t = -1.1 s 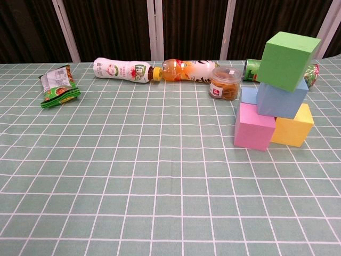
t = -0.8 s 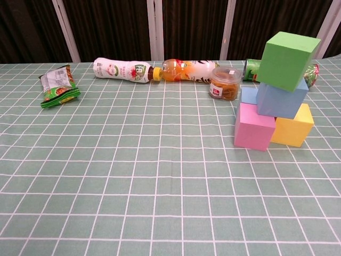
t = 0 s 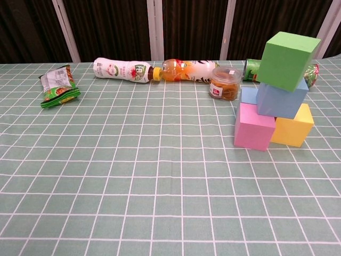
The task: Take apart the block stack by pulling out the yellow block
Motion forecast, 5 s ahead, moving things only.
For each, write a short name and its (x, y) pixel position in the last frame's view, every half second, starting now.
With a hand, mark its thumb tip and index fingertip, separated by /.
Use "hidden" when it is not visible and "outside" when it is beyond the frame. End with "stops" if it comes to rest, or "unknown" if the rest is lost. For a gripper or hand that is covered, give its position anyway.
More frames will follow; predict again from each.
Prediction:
yellow block: (290, 123) (290, 123) (290, 123) (290, 123) (290, 123) (291, 123) (294, 118) (296, 106) (275, 84) (312, 81) (323, 103)
pink block: (254, 126) (254, 126) (254, 126) (254, 126) (254, 126) (254, 126) (254, 126) (254, 126) (240, 122) (250, 127) (250, 127)
green block: (287, 61) (287, 61) (287, 61) (287, 61) (287, 61) (286, 61) (273, 58) (238, 68) (176, 103) (189, 110) (189, 110)
blue block: (281, 94) (281, 94) (281, 94) (281, 94) (281, 94) (281, 94) (279, 90) (265, 86) (207, 91) (200, 158) (200, 158)
blue block: (254, 106) (254, 106) (254, 106) (254, 106) (254, 106) (254, 106) (254, 106) (254, 106) (236, 100) (225, 105) (225, 105)
black robot hand: outside outside outside (325, 129)/(322, 88) (298, 130)/(302, 88) (282, 126)/(294, 94) (286, 122)/(292, 91) (286, 111)/(287, 83) (264, 92)/(265, 61) (299, 87)/(309, 59) (312, 108)/(313, 82)

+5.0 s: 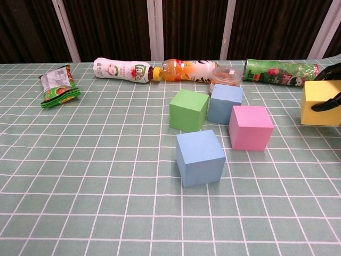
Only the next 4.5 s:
yellow block: (323, 103) (299, 106) (299, 106) (299, 106) (299, 106) (299, 106) (308, 106) (321, 107) (327, 108) (327, 108)
pink block: (250, 127) (250, 127) (250, 127) (250, 127) (250, 127) (252, 130) (283, 125) (311, 130) (310, 147) (311, 146)
black robot hand: (312, 108)/(313, 82) (295, 106)/(293, 75) (323, 102)/(315, 58) (304, 133)/(288, 90) (270, 127)/(259, 91) (253, 131)/(246, 102) (279, 127)/(275, 102) (314, 132)/(303, 101) (328, 135)/(311, 97) (340, 115)/(329, 74)

